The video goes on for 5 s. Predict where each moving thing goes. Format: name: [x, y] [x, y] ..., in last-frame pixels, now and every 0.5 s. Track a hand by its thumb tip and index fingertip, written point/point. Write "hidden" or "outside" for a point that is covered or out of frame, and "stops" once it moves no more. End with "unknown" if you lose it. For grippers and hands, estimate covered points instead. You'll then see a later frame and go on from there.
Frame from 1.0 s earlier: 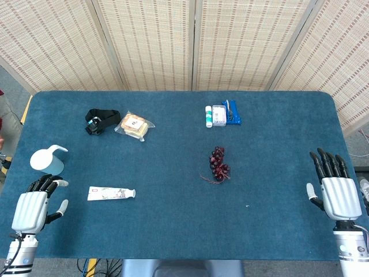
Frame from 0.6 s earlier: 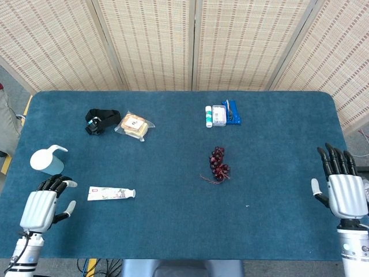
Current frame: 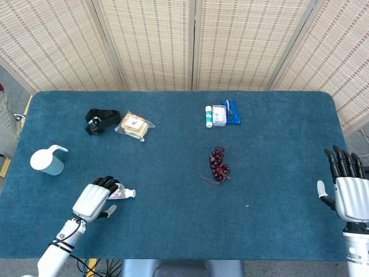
white toothpaste tube: [110, 193] [110, 193] [111, 194] [109, 195] [110, 196] [112, 193] [113, 188] [125, 181] [142, 180] [151, 178] [150, 177]
left robot hand: [115, 207]/[121, 186] [117, 203]/[125, 184] [116, 203]/[122, 186] [114, 203]/[120, 187] [115, 203]/[120, 187] [118, 200]/[122, 185] [119, 194]/[124, 180] [129, 187]/[137, 172] [147, 184]/[155, 170] [156, 183]/[164, 168] [157, 182]/[164, 166]
right robot hand: [320, 182]/[326, 150] [325, 184]/[332, 152] [322, 186]/[328, 154] [323, 187]/[330, 155] [323, 188]/[330, 156] [318, 187]/[324, 155] [299, 185]/[299, 154] [253, 183]/[241, 162] [211, 188]/[194, 172] [194, 191]/[177, 176] [190, 192]/[172, 178]

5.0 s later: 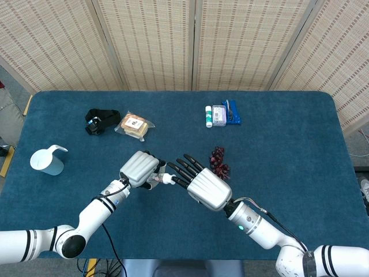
white toothpaste tube: [150, 177] [150, 177] [150, 177] [150, 178] [149, 179] [148, 181] [149, 182] [148, 184] [145, 183] [138, 182] [138, 183]
left robot hand: [157, 182]/[164, 166] [157, 182]/[164, 166] [156, 182]/[163, 165] [156, 182]/[161, 164] [156, 182]/[161, 163] [155, 182]/[160, 163] [156, 184]/[161, 165] [157, 185]/[162, 166] [154, 184]/[159, 165] [145, 183]/[151, 166] [137, 181]/[144, 165]
right robot hand: [190, 192]/[172, 178] [187, 192]/[170, 178] [188, 192]/[171, 178] [189, 192]/[174, 179] [189, 192]/[174, 179] [191, 189]/[177, 175] [192, 187]/[178, 174] [191, 185]/[178, 172] [193, 185]/[179, 171] [224, 171]/[212, 155] [250, 170]/[239, 152]

